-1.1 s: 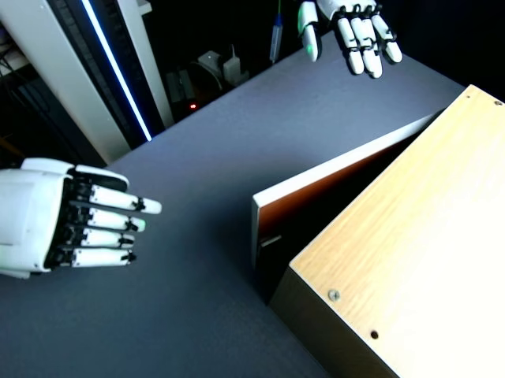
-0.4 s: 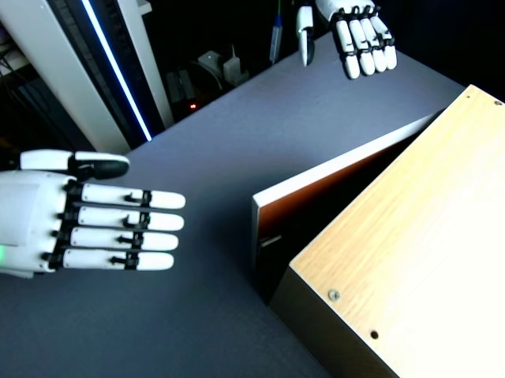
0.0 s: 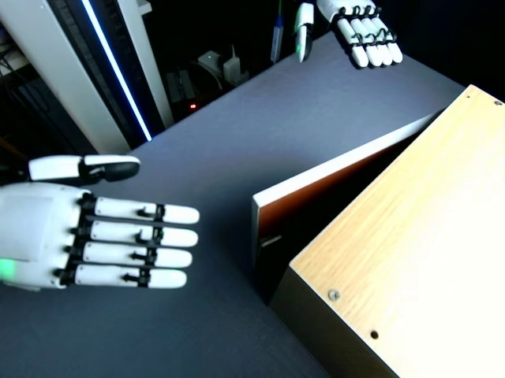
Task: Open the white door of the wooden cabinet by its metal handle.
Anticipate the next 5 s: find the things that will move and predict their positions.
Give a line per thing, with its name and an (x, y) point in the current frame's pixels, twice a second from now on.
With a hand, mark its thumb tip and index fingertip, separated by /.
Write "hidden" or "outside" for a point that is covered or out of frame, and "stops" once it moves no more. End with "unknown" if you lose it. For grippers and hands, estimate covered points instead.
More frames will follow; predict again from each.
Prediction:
white cabinet door with brown inner face: (326, 195) (326, 195) (326, 195) (325, 192) (324, 190) (321, 183) (318, 171) (317, 158) (319, 144) (325, 129) (334, 120)
left robot hand: (138, 166)/(198, 216) (179, 186)/(242, 234) (191, 199)/(254, 254) (195, 195)/(259, 249) (199, 190)/(264, 240) (194, 173)/(263, 217) (183, 145)/(256, 177) (175, 121)/(249, 142) (175, 105)/(248, 116) (188, 94)/(257, 96) (203, 80)/(273, 74)
right robot hand: (301, 61)/(363, 66) (314, 63)/(365, 68) (313, 64)/(362, 69) (312, 64)/(361, 70) (310, 64)/(360, 71) (310, 64)/(360, 71) (311, 63)/(362, 70) (323, 62)/(377, 65) (335, 59)/(391, 59) (339, 56)/(396, 56) (338, 54)/(395, 55)

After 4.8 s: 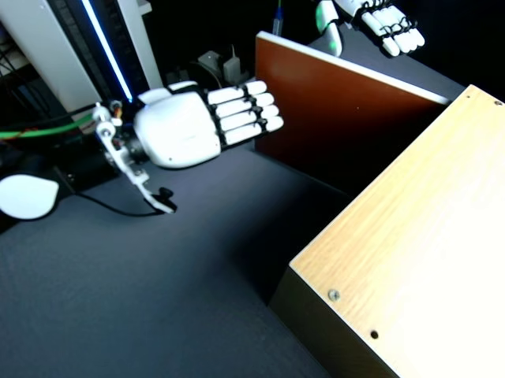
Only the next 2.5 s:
white cabinet door with brown inner face: (330, 123) (337, 117) (343, 112) stops
left robot hand: (196, 87)/(265, 87) (210, 72)/(280, 61) (223, 59)/(291, 42) (228, 68)/(297, 57) (208, 107)/(280, 118) (171, 133)/(231, 153)
right robot hand: (337, 56)/(395, 55) (338, 51)/(394, 55) (337, 47)/(393, 57) (336, 43)/(391, 57) (336, 42)/(389, 53) (328, 36)/(380, 44)

